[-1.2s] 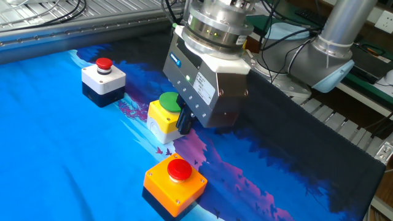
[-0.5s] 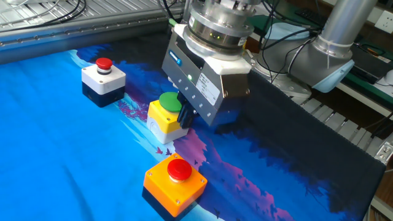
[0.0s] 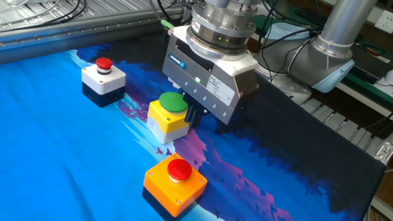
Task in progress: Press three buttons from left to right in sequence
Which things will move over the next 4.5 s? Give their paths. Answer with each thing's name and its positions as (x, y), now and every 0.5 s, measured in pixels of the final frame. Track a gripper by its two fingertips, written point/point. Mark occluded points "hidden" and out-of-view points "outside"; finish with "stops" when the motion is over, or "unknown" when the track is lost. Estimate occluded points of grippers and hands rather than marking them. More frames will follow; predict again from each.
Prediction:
robot gripper: (187, 122)/(192, 126) (191, 126)/(196, 130) (187, 137)/(192, 140) (182, 147)/(188, 150) (178, 156)/(184, 159) (176, 160)/(182, 165) (174, 168)/(181, 173) (180, 161)/(186, 165) (187, 156)/(194, 160) (190, 157)/(196, 162)

